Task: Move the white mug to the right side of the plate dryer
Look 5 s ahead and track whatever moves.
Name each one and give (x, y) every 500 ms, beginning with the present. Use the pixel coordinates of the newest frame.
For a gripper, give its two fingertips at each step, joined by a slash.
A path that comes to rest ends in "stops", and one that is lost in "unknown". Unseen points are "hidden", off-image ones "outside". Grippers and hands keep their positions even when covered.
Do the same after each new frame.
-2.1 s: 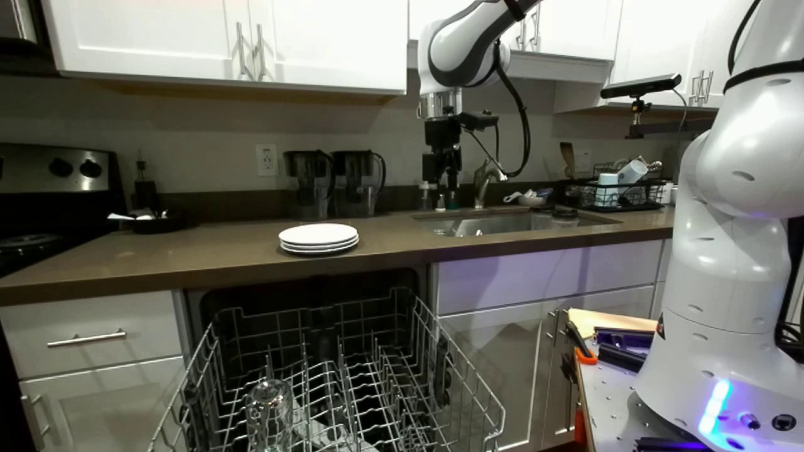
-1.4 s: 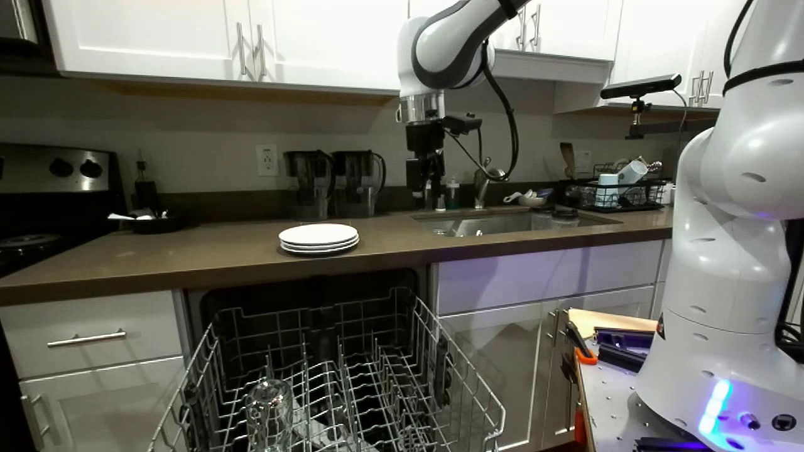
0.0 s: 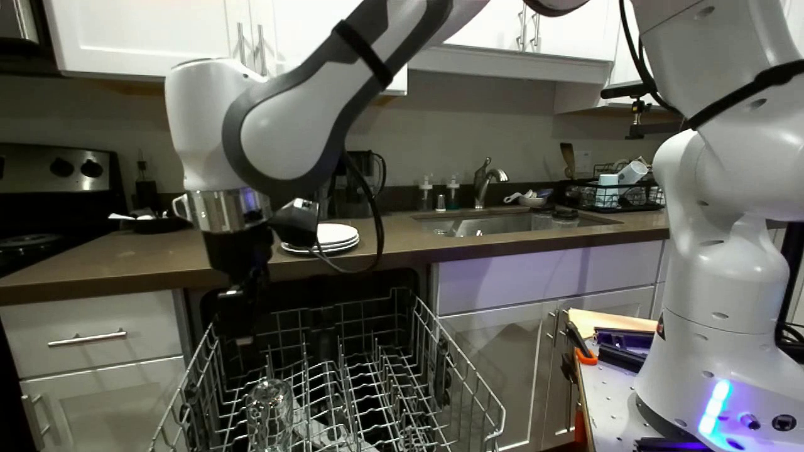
gripper: (264, 314)/(252, 350) (244, 383)/(237, 430) (251, 450)/outside outside outside outside outside outside outside outside (240, 442)/outside

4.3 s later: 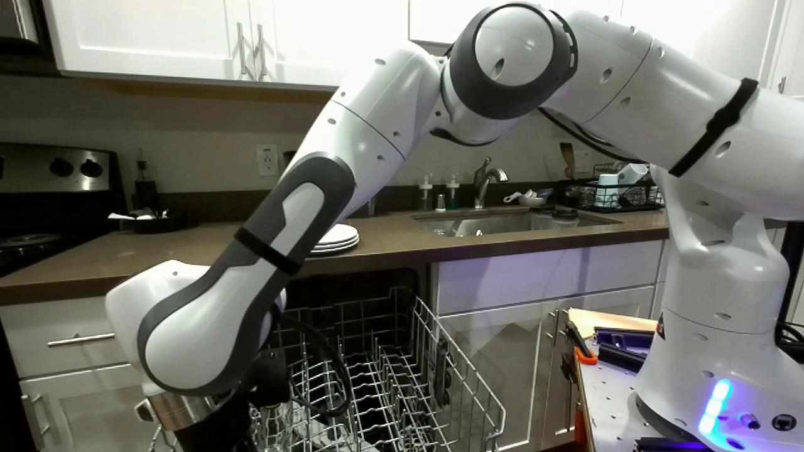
gripper: outside outside (236, 445)/outside outside outside outside outside outside outside outside outside

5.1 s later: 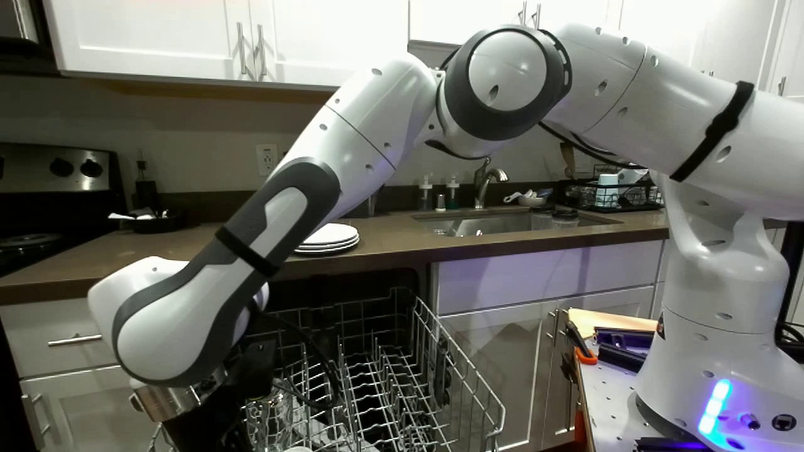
white mug: (298, 451) (298, 436) (299, 422) (300, 406) (320, 379) (341, 359) (361, 343) (373, 336) (382, 341) (386, 357) (383, 374)
gripper: outside outside (256, 413)/(254, 421) (268, 397)/(266, 404) (286, 366)/(284, 372) (327, 340)/(325, 345) (339, 325)/(337, 329) (357, 314)/(354, 318) (365, 324)/(362, 327) (370, 339)/(367, 343) (367, 357)/(363, 361)

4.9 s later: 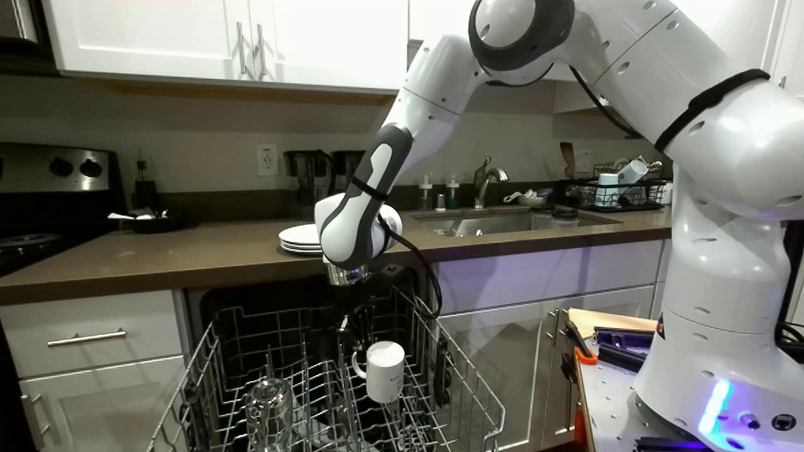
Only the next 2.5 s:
white mug: (383, 372) (384, 385) stops
gripper: (367, 354)/(364, 358) (366, 368)/(363, 372) (366, 371)/(359, 379) (359, 349)/(343, 369) (362, 320)/(345, 342) (367, 307)/(351, 328)

